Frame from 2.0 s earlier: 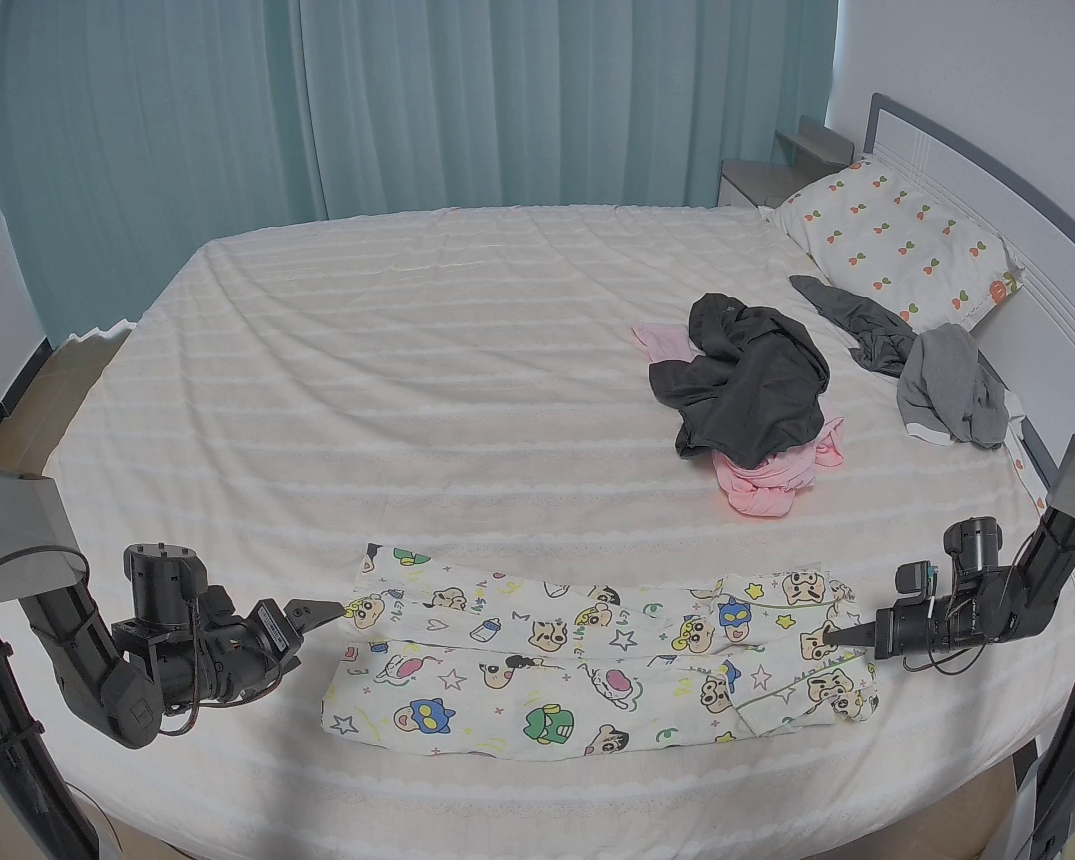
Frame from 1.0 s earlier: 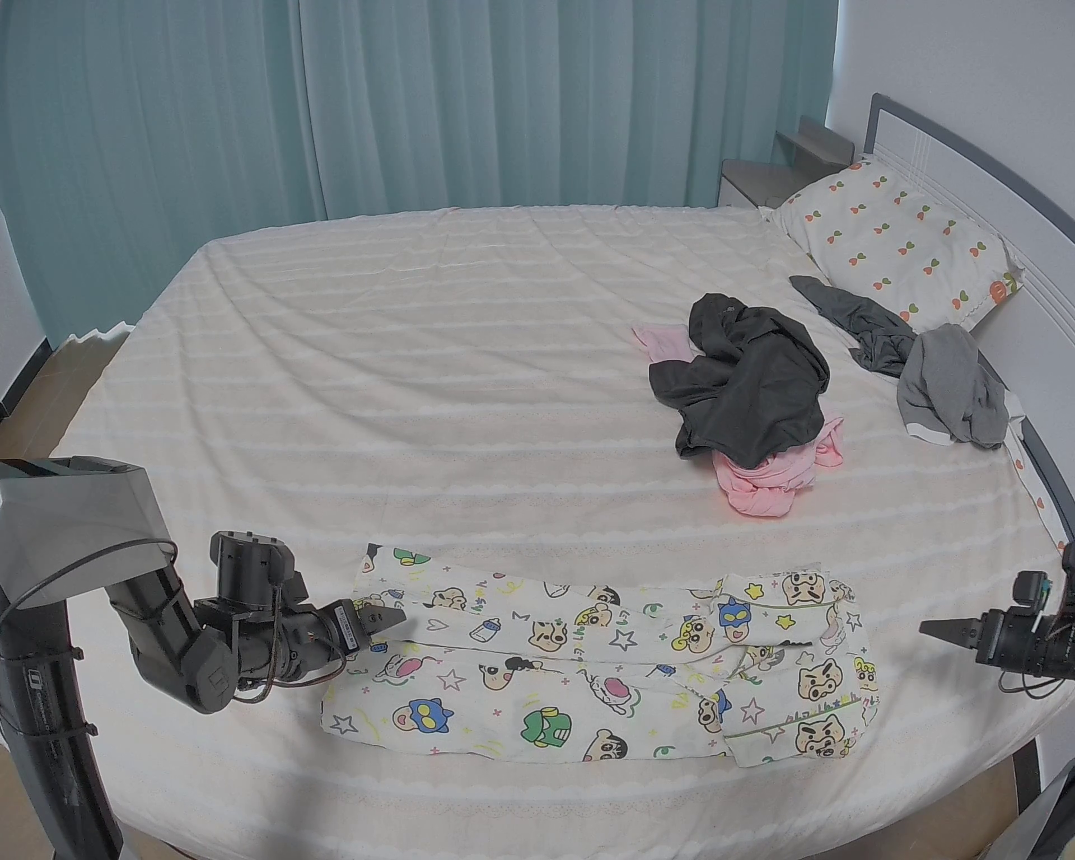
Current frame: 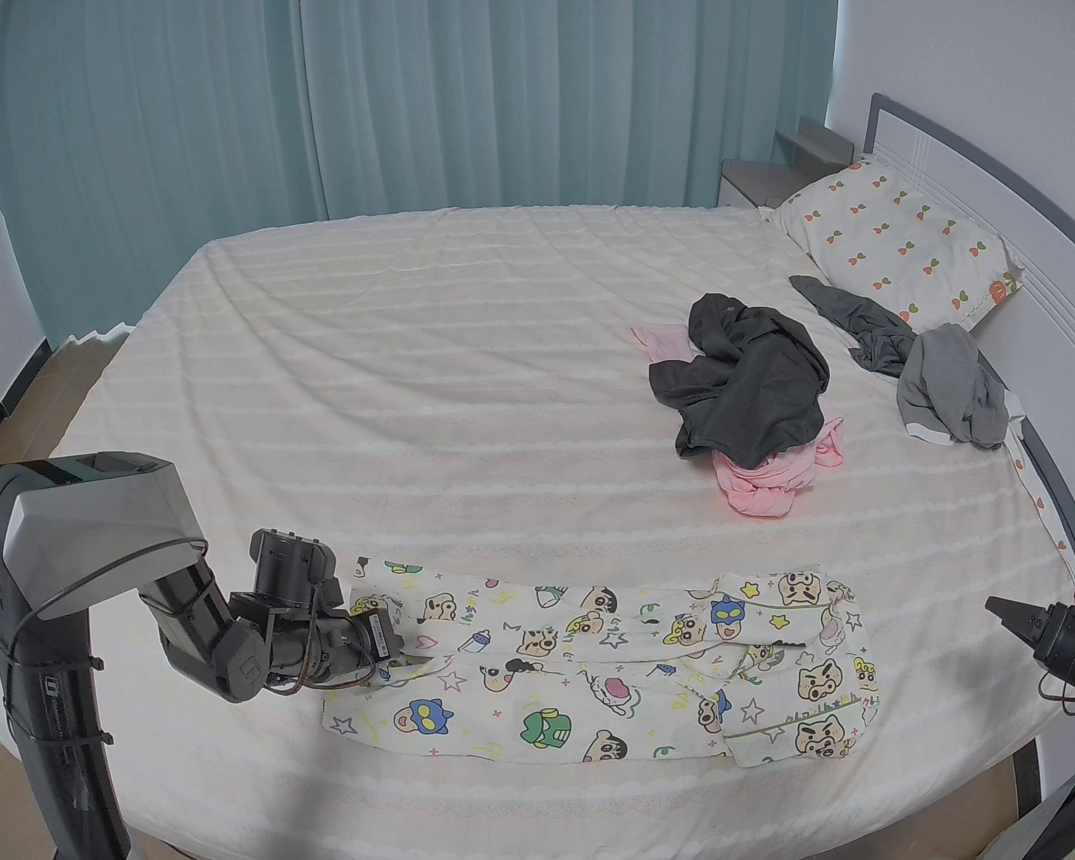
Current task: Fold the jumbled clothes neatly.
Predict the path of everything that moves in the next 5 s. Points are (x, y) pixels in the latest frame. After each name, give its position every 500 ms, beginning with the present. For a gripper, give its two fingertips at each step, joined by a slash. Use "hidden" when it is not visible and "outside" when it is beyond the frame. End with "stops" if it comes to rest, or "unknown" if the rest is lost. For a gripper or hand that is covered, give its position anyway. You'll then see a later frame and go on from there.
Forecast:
white cartoon-print pajama shirt: (600, 665) (593, 667) (593, 667) (593, 667) (590, 668) (540, 668) (473, 662) (458, 657) (507, 650) (550, 651) (559, 653)
robot's left gripper: (395, 643)/(399, 642) (362, 621)/(366, 619) (341, 638)/(404, 614) (361, 644)/(417, 626) (365, 635)/(369, 633) (312, 618)/(315, 616) (206, 592)/(209, 590) (224, 566)/(227, 564) (436, 556)/(442, 554) (580, 564)/(586, 562) (597, 572)/(644, 554)
robot's right gripper: (989, 602)/(1004, 620) (987, 607)/(999, 627) (986, 612)/(997, 632) (984, 615)/(995, 636) (979, 623)/(992, 641) stops

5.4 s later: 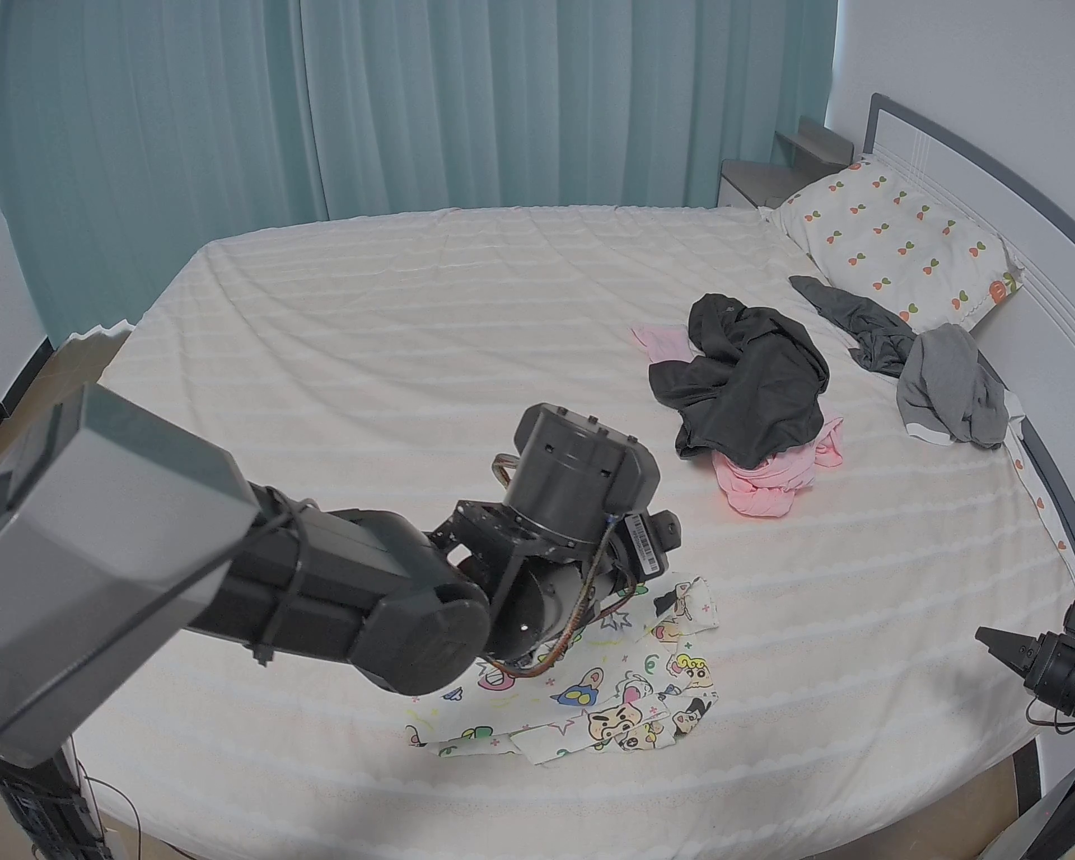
white cartoon-print pajama shirt: (559, 653) (567, 645) (574, 637) (581, 628) (622, 630) (655, 632) stops
robot's left gripper: (566, 563)/(665, 525) (421, 596)/(515, 552) (361, 589)/(432, 532) (324, 605)/(376, 542) (316, 622)/(365, 560) (318, 636)/(368, 575) (321, 637)/(371, 577) (323, 639)/(373, 580) stops
robot's right gripper: (979, 633)/(991, 649) (966, 640)/(980, 650) (891, 654)/(914, 653) (778, 611)/(834, 613) (693, 566)/(750, 602) (682, 583)/(741, 618) (682, 504)/(736, 545) (684, 505)/(745, 526) (677, 580)/(748, 550) (742, 638)/(808, 591) (778, 698)/(843, 646)

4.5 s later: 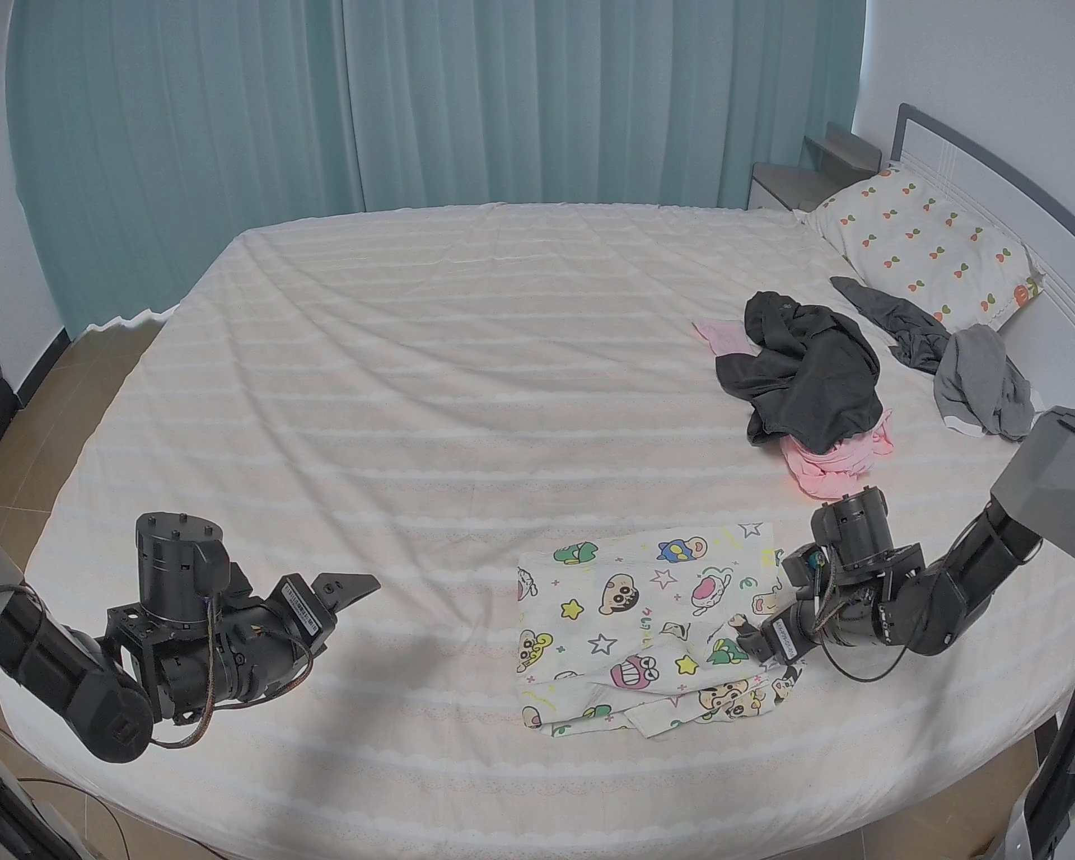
robot's left gripper: (323, 645)/(374, 587) (324, 646)/(375, 588) (325, 649)/(377, 591) (330, 653)/(382, 596) (331, 655)/(384, 599) stops
robot's right gripper: (742, 638)/(808, 591) (778, 698)/(843, 646) (757, 638)/(821, 637) (725, 622)/(784, 634) (741, 646)/(747, 647) (770, 642)/(773, 643) (780, 640)/(783, 641) (761, 622)/(815, 636) (733, 573)/(786, 588) (755, 587)/(761, 589) (776, 582)/(779, 582)

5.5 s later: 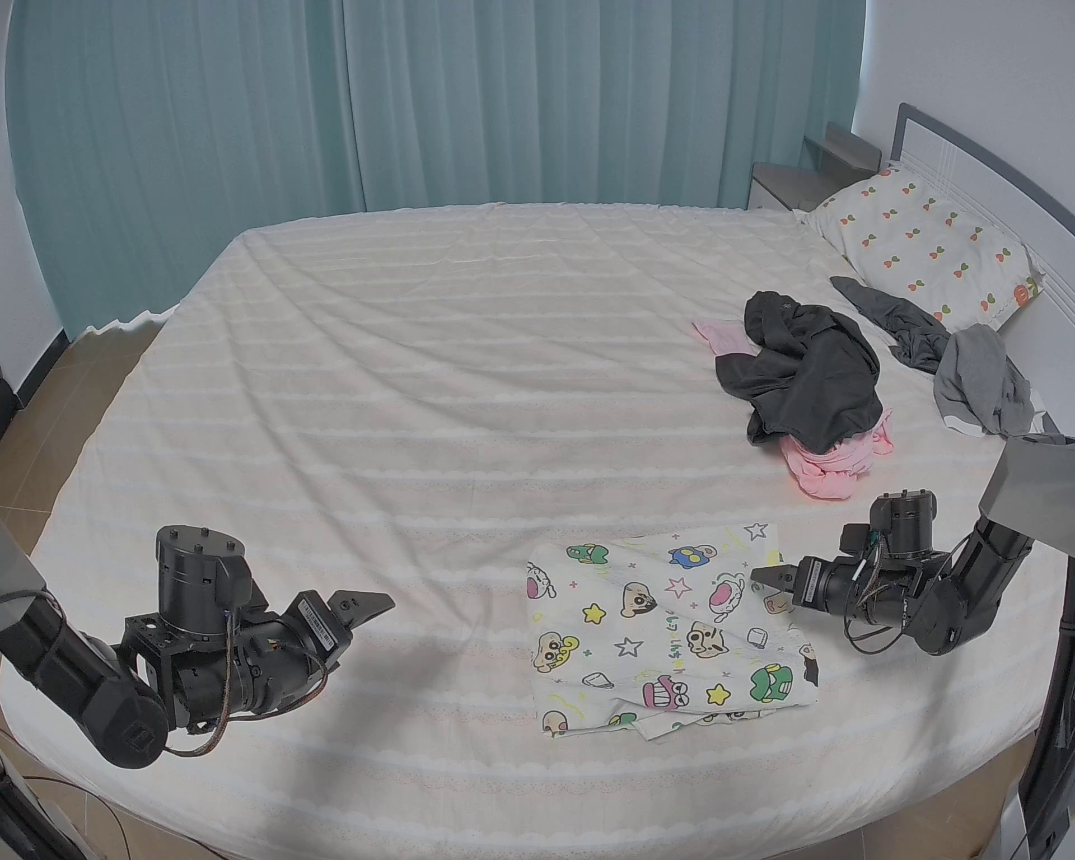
white cartoon-print pajama shirt: (669, 632) (669, 632) (669, 632) (671, 629) (674, 627) (674, 627) (674, 627) (674, 627) (622, 630) (537, 630) (389, 615)
robot's left gripper: (336, 662)/(389, 605) (337, 664)/(390, 607) (336, 664)/(389, 608) (337, 663)/(389, 607) (356, 656)/(411, 600) (474, 628)/(541, 588) (525, 663)/(593, 637) (556, 662)/(594, 647) (544, 657)/(548, 655) (412, 640)/(415, 638) (257, 614)/(259, 612)
robot's right gripper: (754, 574)/(801, 588) (734, 575)/(787, 588) (765, 582)/(768, 583) (797, 558)/(799, 559) (785, 562)/(808, 569) (774, 593)/(820, 607) (781, 611)/(824, 626) (808, 605)/(849, 621) (831, 592)/(870, 611) (849, 583)/(886, 601) (851, 590)/(889, 607)

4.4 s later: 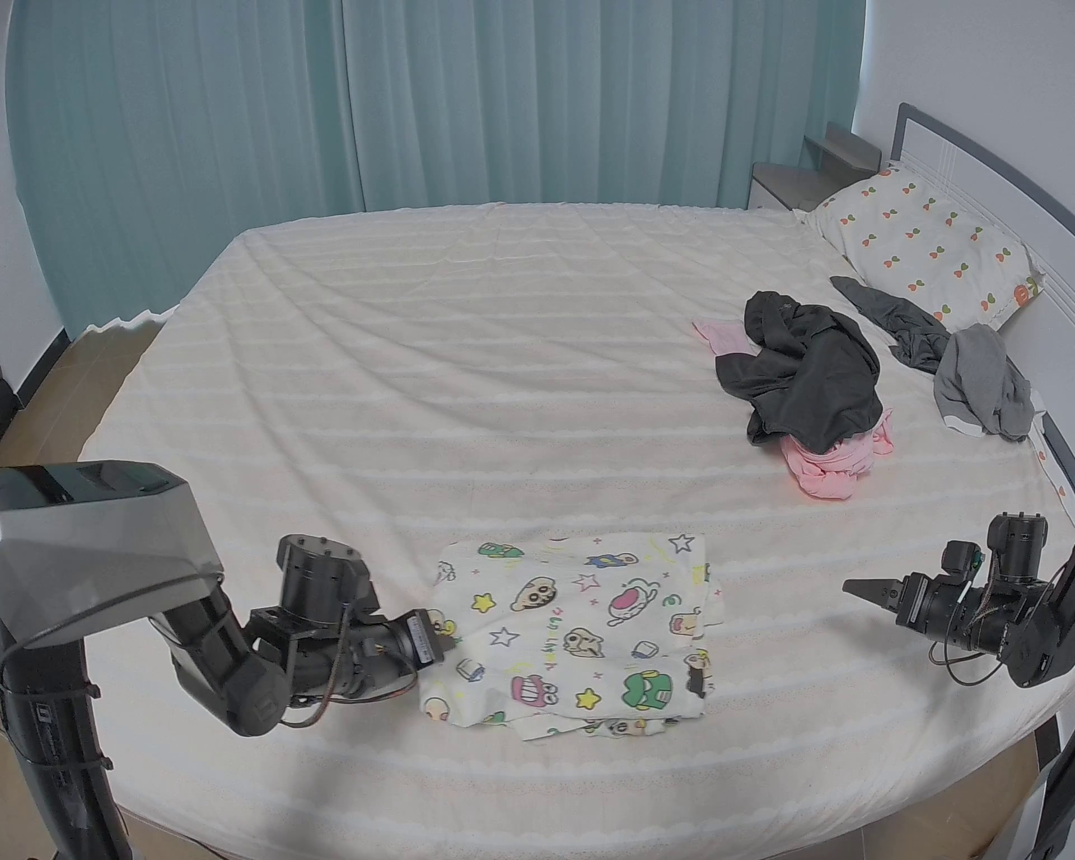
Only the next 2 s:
white cartoon-print pajama shirt: (571, 633) (403, 616) (333, 610) stops
robot's left gripper: (450, 644)/(453, 643) (280, 615)/(282, 613) (202, 627)/(217, 607) (151, 556)/(180, 507) (148, 525)/(159, 491)
robot's right gripper: (847, 585)/(884, 604) (850, 589)/(888, 605) (854, 588)/(892, 605) (901, 532)/(932, 550) (988, 559)/(1003, 561)

